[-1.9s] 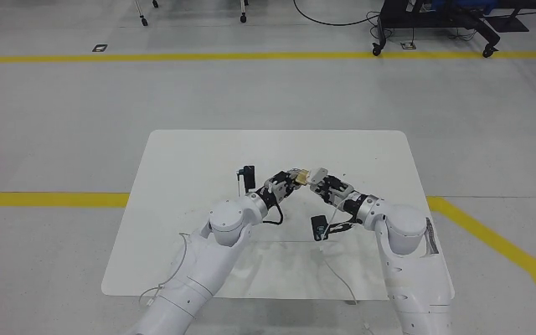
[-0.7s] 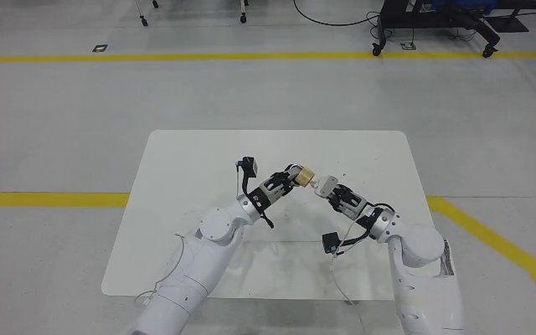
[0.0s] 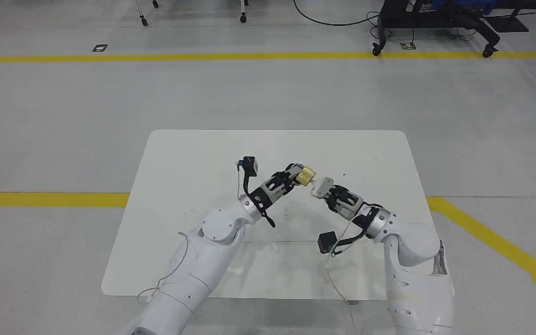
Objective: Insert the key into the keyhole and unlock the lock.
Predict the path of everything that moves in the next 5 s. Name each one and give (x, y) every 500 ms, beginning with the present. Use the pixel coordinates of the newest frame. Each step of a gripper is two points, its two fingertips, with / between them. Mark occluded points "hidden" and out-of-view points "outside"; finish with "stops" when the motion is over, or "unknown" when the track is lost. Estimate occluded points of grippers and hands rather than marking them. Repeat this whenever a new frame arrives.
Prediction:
left gripper: (302, 167)/(306, 175) (304, 169)/(307, 177) (304, 169)/(307, 176) (301, 168)/(304, 175) (304, 169)/(306, 177) (304, 169)/(307, 176) (302, 169)/(305, 176) (310, 173)/(312, 180) (312, 173)/(314, 180) (315, 175)/(316, 181) (316, 176)/(317, 182)
right gripper: (314, 183)/(312, 189) (312, 188)/(311, 193) (313, 186)/(311, 191) (307, 183)/(305, 188) (312, 177)/(311, 182) (324, 182)/(322, 185) (344, 173)/(330, 191) (327, 182)/(324, 188) stops

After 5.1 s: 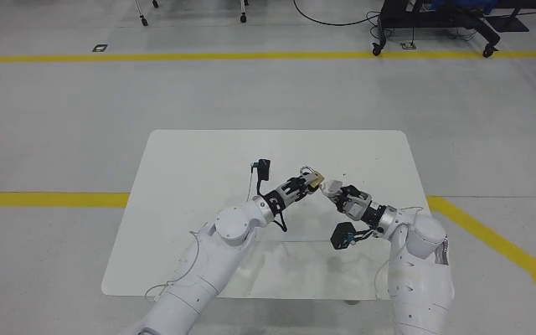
brass padlock: (313, 178) (314, 178) (315, 179) (315, 181) (314, 184) (313, 184) (313, 185) (314, 190) (312, 192) (315, 192) (317, 192)
small metal key: (323, 186) (323, 187) (324, 187) (325, 188) (325, 190) (324, 191) (325, 192) (324, 197) (322, 199) (326, 198) (327, 199)
left gripper: (316, 176)/(317, 183) (317, 177)/(318, 184) (317, 178)/(318, 184) (318, 180)/(319, 186) (319, 181)/(319, 188) (318, 182)/(319, 189) (318, 184)/(319, 190) (317, 189)/(318, 195) (315, 191)/(316, 197) (320, 190)/(319, 197) (322, 191)/(321, 198)
right gripper: (323, 184)/(322, 188) (323, 185)/(322, 189) (326, 185)/(325, 190) (328, 187)/(327, 192) (328, 189)/(326, 194) (325, 192)/(324, 197) (326, 194)/(324, 199) (341, 189)/(335, 201) (348, 186)/(338, 207) (335, 195)/(331, 204) (330, 197)/(329, 202)

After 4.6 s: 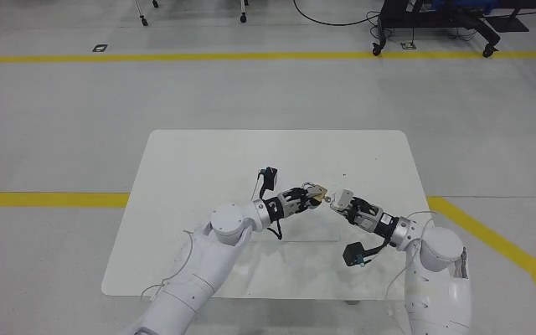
brass padlock: (316, 192) (317, 192) (319, 193) (319, 194) (316, 194) (315, 193) (315, 194) (314, 193) (311, 183) stops
small metal key: (327, 198) (328, 200) (329, 201) (328, 202) (326, 201) (325, 201) (325, 202) (323, 202) (322, 190) stops
right gripper: (332, 197)/(330, 203) (330, 197)/(328, 202) (329, 198)/(328, 203) (329, 199)/(328, 204) (327, 198)/(326, 203) (325, 197)/(325, 202) (327, 195)/(326, 200) (329, 189)/(325, 201) (341, 178)/(332, 199) (329, 185)/(325, 197) (324, 188)/(322, 195)

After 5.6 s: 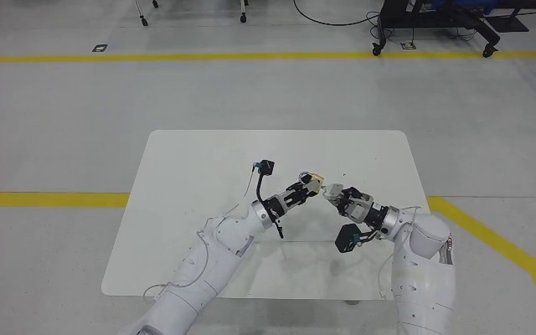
right gripper: (324, 188)/(323, 194) (320, 190)/(318, 195) (319, 186)/(318, 191) (328, 184)/(327, 188) (340, 179)/(338, 184) (352, 172)/(350, 177) (391, 156)/(387, 163) (412, 150)/(422, 156) (394, 152)/(465, 142) (369, 152)/(364, 160) (381, 148)/(377, 157)

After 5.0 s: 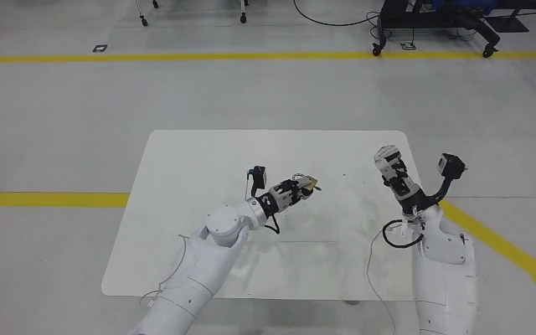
brass padlock: (307, 182) (307, 184) (308, 185) (310, 185) (311, 186) (310, 186) (309, 189) (311, 194) (308, 197) (295, 200) (293, 209)
small metal key: (317, 188) (317, 191) (317, 194) (319, 194) (321, 193) (319, 193) (320, 197) (322, 202) (318, 205) (305, 208) (300, 218)
left gripper: (311, 181)/(312, 188) (310, 182)/(312, 190) (310, 185)/(312, 192) (313, 185)/(314, 193) (314, 186)/(315, 193) (313, 186)/(314, 193) (312, 189)/(313, 197) (315, 194)/(315, 201) (313, 197)/(312, 204) (301, 200)/(299, 207) (299, 209)/(296, 216)
right gripper: (381, 148)/(377, 157) (329, 190)/(367, 159) (319, 201)/(339, 173) (316, 198)/(326, 182) (320, 193)/(324, 189) (318, 194)/(321, 190) (329, 195)/(334, 190) (347, 186)/(367, 169) (349, 192)/(389, 162) stops

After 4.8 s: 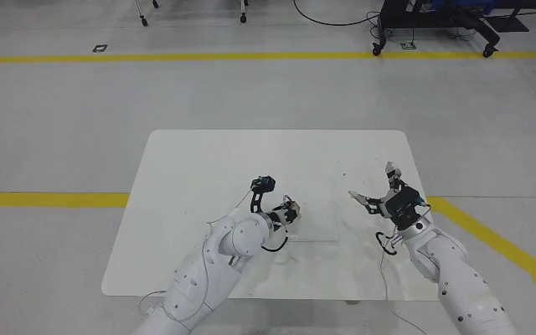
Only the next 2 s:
left gripper: (297, 207)/(295, 214) (301, 212)/(298, 219) (280, 191)/(273, 206) (260, 185)/(254, 200) (228, 168)/(224, 183)
right gripper: (349, 192)/(389, 162) (349, 192)/(389, 162) (349, 192)/(389, 162) (349, 192)/(389, 162) (363, 183)/(408, 160)

